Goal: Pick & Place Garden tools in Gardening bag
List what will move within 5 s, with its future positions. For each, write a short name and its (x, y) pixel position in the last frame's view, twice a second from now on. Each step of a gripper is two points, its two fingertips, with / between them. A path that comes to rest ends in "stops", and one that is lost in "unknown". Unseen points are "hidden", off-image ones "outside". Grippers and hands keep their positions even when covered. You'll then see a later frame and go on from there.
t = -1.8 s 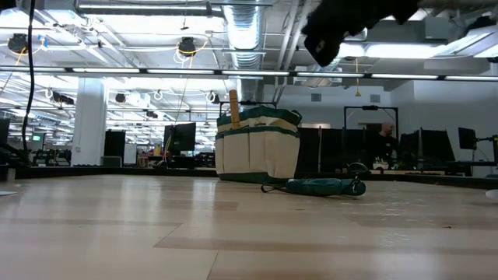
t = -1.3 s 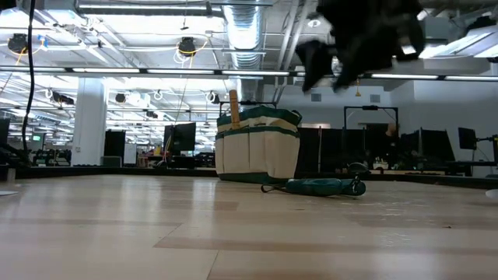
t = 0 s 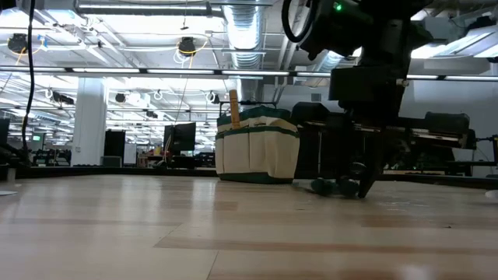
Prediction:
green pruning shears: (336, 187) (321, 176) (278, 91) (298, 73) (306, 62) (297, 59) (288, 57) (287, 70) (286, 82) (286, 92) (281, 96)
right gripper: (361, 198)/(339, 194) (333, 181)/(321, 179) (260, 68)/(257, 63) (284, 47)/(281, 42) (295, 32)/(294, 28) (287, 25)/(288, 26) (279, 19)/(282, 24) (277, 34)/(281, 39) (275, 49)/(279, 53) (274, 60)/(278, 63) (270, 63)/(274, 67)

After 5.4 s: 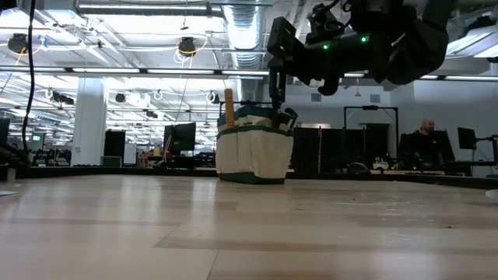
green pruning shears: (278, 99) (274, 108) (276, 117) stops
wooden-handled metal trowel: (494, 194) (494, 194) (494, 194) (494, 194) (494, 194) (494, 194) (494, 194) (494, 194) (494, 194) (482, 189) (434, 154)
right gripper: (268, 64)/(272, 68) (263, 73)/(267, 77) (262, 69)/(276, 79) (272, 51)/(289, 63) (291, 80)/(306, 89) (373, 121)/(391, 132) (496, 138)/(496, 148) outside outside outside (448, 156)/(450, 154)

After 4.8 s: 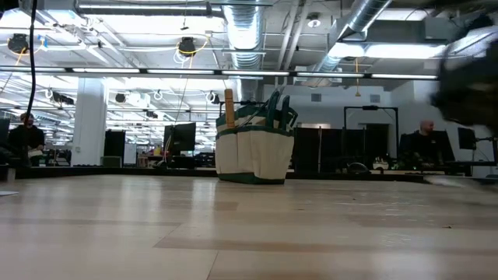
wooden-handled metal trowel: (475, 185) (372, 107) (315, 80) (290, 87) (265, 95) (258, 89) (259, 92) (257, 90) (258, 96) (254, 97) (252, 99)
right gripper: (496, 187)/(496, 184) (374, 109)/(378, 109) (310, 82)/(315, 84) (286, 90)/(290, 92) (261, 97)/(265, 100) (253, 91)/(256, 94) (254, 93)/(258, 96) (251, 95)/(255, 98) (251, 102)/(256, 104) (247, 103)/(252, 106) (245, 104)/(250, 107)

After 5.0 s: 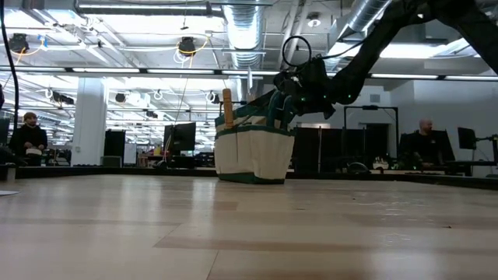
green pruning shears: (278, 120) (278, 120) (279, 120) (280, 120) (281, 120) (285, 118) (287, 117) (289, 117) (291, 116) stops
wooden-handled metal trowel: (252, 99) (250, 97) (254, 103) (254, 102) (251, 98) (235, 91) (228, 85) (225, 82) (225, 81) (226, 78) (227, 75)
beige and green gardening bag: (254, 145) (254, 145) (253, 145) (252, 145) (251, 145) (236, 141) (231, 140) stops
right gripper: (245, 104)/(250, 107) (243, 103)/(248, 106) (251, 108)/(256, 110) (251, 107)/(256, 110) (248, 105)/(253, 107) (235, 99)/(239, 102) (228, 94)/(233, 97) (226, 92)/(231, 96) (227, 91)/(232, 95) (228, 88)/(232, 91) (229, 85)/(233, 88)

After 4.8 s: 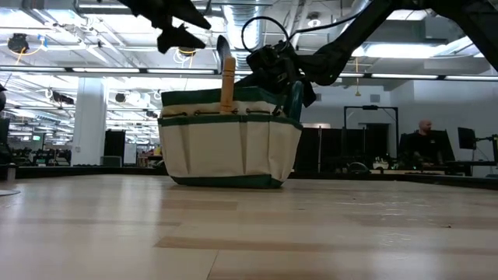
green pruning shears: (293, 116) (296, 115) (297, 115) (298, 114) (297, 114) (296, 114) (294, 115) (288, 115) (284, 116) stops
wooden-handled metal trowel: (227, 75) (228, 75) (228, 75) (229, 78) (229, 87) (227, 98) (224, 103) (218, 97) (213, 92) hidden hidden
left gripper: (210, 28)/(205, 47) (221, 33)/(216, 51) (229, 46)/(225, 56) (232, 56)/(229, 59) (231, 65)/(228, 67) (230, 77)/(227, 79) (228, 82)/(224, 84) (223, 77)/(218, 79) (219, 72)/(214, 75) (222, 66)/(215, 71) (225, 60)/(216, 68)
right gripper: (228, 86)/(233, 89) (230, 84)/(234, 87) (231, 82)/(235, 86) (232, 83)/(239, 84) (240, 69)/(249, 66) (255, 45)/(262, 39) (266, 30)/(272, 21) (272, 28)/(278, 18) (278, 28)/(284, 18) (283, 37)/(289, 30) (287, 46)/(294, 42)

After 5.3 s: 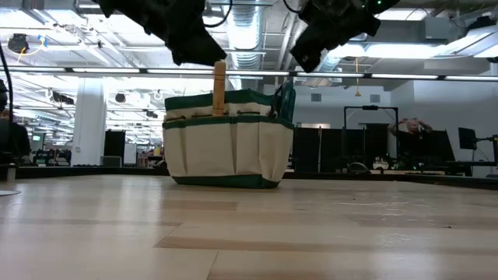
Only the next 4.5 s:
left gripper: (226, 56)/(217, 66) (188, 51)/(177, 53) (174, 87)/(166, 86) (186, 106)/(183, 106) (197, 101)/(194, 101) (199, 76)/(196, 78) (196, 40)/(192, 46) (194, 11)/(189, 20) (195, 8)/(191, 18) (194, 4)/(190, 15)
right gripper: (290, 51)/(296, 50) (302, 74)/(304, 64) (343, 87)/(334, 75) (417, 96)/(407, 86) (479, 105)/(476, 100) outside outside outside outside outside

